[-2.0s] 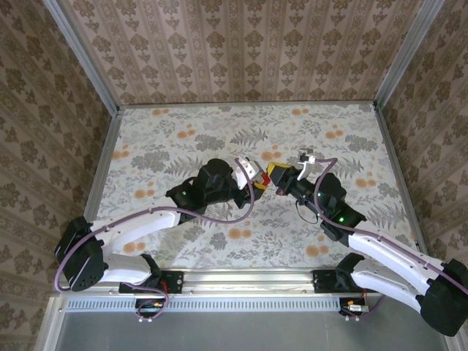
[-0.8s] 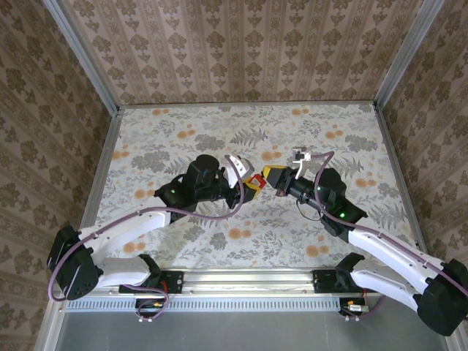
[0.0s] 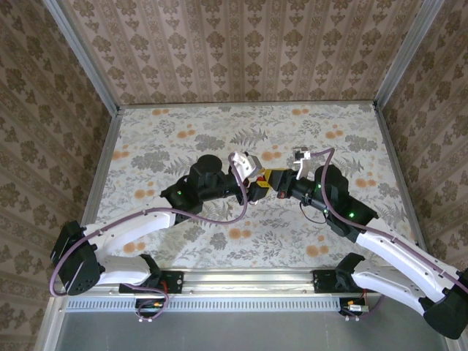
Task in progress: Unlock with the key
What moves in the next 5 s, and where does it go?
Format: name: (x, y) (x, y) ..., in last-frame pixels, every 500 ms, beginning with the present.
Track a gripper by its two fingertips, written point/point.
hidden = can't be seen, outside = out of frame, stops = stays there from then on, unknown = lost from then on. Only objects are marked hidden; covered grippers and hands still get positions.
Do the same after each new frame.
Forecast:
red padlock: (260, 182) (261, 183) (261, 184) (263, 189) (264, 189) (265, 187) hidden (250, 187) (254, 185) (258, 184) (259, 185)
robot's left gripper: (264, 170)/(271, 183) (260, 164)/(272, 183) (257, 166)/(270, 187) (254, 170)/(269, 193) (257, 176)/(273, 195) (264, 182)/(270, 190) (253, 171)/(259, 180) (249, 178)/(249, 187) (252, 177)/(251, 184) (255, 177)/(254, 183) (257, 178)/(256, 184)
robot's right gripper: (265, 173)/(265, 173) (267, 173)/(268, 173) (267, 172)/(268, 172) (269, 174)/(270, 174) (269, 173)/(270, 173) (270, 171)/(271, 171) (283, 163)/(295, 164) (286, 165)/(295, 166) (277, 179)/(280, 179) (270, 185)/(275, 184) (270, 185)/(275, 184)

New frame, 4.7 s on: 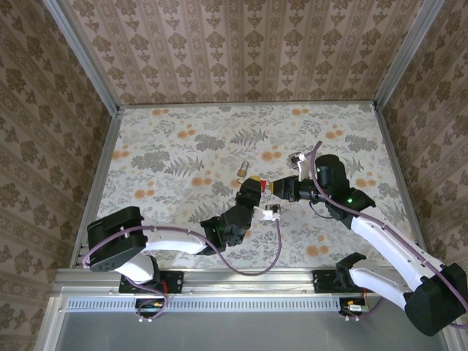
red padlock: (259, 185) (259, 185) (259, 185) (260, 185) (260, 184) (260, 186) hidden hidden hidden hidden (268, 175)
robot's left gripper: (257, 178)/(256, 184) (257, 178)/(256, 184) (257, 179)/(256, 184) (257, 177)/(256, 183) (258, 178)/(257, 183) (258, 178)/(257, 184) (256, 177)/(256, 182) (256, 176)/(256, 182) (256, 175)/(256, 183) (237, 163)/(246, 179) (240, 173)/(245, 185)
robot's right gripper: (270, 185)/(274, 184) (270, 185)/(276, 184) (270, 184)/(277, 183) (271, 177)/(281, 180) (267, 183)/(271, 192) (262, 183)/(265, 191) (261, 183)/(262, 188) (261, 181)/(262, 185) (264, 180)/(265, 184) (277, 169)/(278, 173) (277, 175)/(278, 178)

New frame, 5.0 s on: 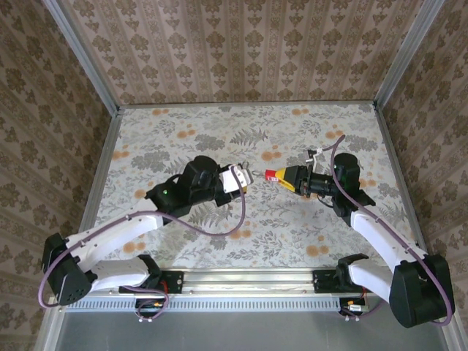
red padlock: (268, 175) (268, 177) (268, 178) (268, 180) (268, 180) (269, 180) (270, 179) (272, 177) (275, 175) (277, 177) (278, 179)
robot's left gripper: (239, 173)/(244, 186) (249, 173)/(253, 183) (252, 177)/(253, 181) (252, 178)/(252, 178) (249, 178)/(249, 178) (247, 177)/(247, 178) (238, 170)/(243, 183) (251, 167)/(257, 187) (274, 171)/(276, 193) (276, 167)/(277, 185) (277, 169)/(277, 183)

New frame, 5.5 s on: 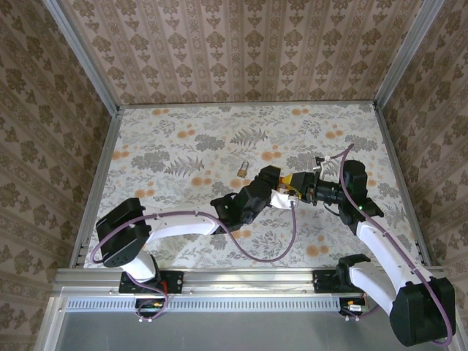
red padlock: (279, 182) (279, 185) (276, 190) hidden hidden (278, 206) (277, 207) (277, 208) (276, 209) (274, 208) (273, 206)
robot's left gripper: (279, 170)/(278, 179) (278, 172)/(278, 182) (273, 179)/(272, 189) (278, 191)/(277, 203) (275, 206)/(275, 216) (276, 205)/(276, 214) (273, 207)/(273, 216) (272, 206)/(273, 216) (272, 204)/(273, 216) (268, 182)/(272, 197) (247, 163)/(259, 182)
robot's right gripper: (283, 182)/(284, 186) (283, 181)/(286, 189) (307, 171)/(313, 183) (313, 177)/(322, 188) (321, 177)/(330, 189) (322, 176)/(331, 188) (321, 175)/(330, 187) (321, 174)/(329, 185) (319, 175)/(327, 187) (317, 174)/(325, 185) (291, 179)/(302, 185)

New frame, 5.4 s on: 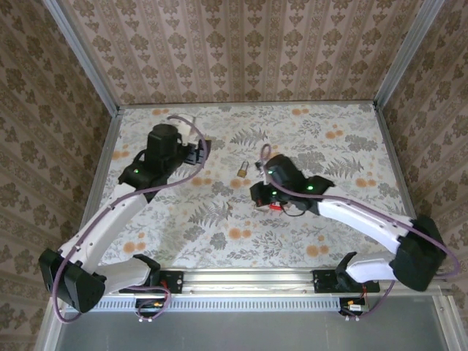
robot's left gripper: (180, 134)/(206, 141) (164, 141)/(192, 142) (163, 142)/(190, 141) (163, 142)/(191, 141) (163, 142)/(191, 141) (164, 141)/(191, 140) (164, 141)/(192, 141) (165, 141)/(192, 141) (165, 141)/(192, 141) (165, 141)/(192, 141) (174, 143)/(196, 144)
robot's right gripper: (252, 192)/(253, 192) (228, 198)/(228, 198) (229, 205)/(231, 204) (227, 207)/(230, 205) (228, 209)/(232, 206) (229, 209)/(233, 206) (229, 206)/(232, 205) (229, 208)/(233, 205) (231, 207)/(232, 207) (229, 198)/(229, 197) (239, 183)/(239, 183)

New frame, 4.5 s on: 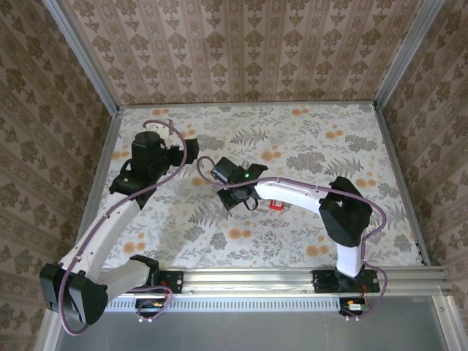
small silver key: hidden hidden hidden hidden (267, 197) (267, 196) (267, 195) (267, 189) (269, 185) (271, 181) (271, 181)
robot's left gripper: (165, 141)/(192, 141) (174, 143)/(197, 144) (235, 174)/(247, 193) (255, 177)/(260, 190) (259, 188)/(262, 200) (262, 192)/(264, 204) (260, 192)/(263, 206) (253, 185)/(260, 204) (267, 182)/(273, 196) (270, 183)/(275, 193) (270, 182)/(274, 189)
robot's right gripper: (229, 197)/(229, 197) (239, 182)/(240, 182) (267, 182)/(268, 182) (267, 196)/(268, 196) (269, 195)/(269, 195) (269, 194)/(270, 194) (269, 193)/(270, 193) (272, 186)/(272, 186) (274, 182)/(275, 182) stops

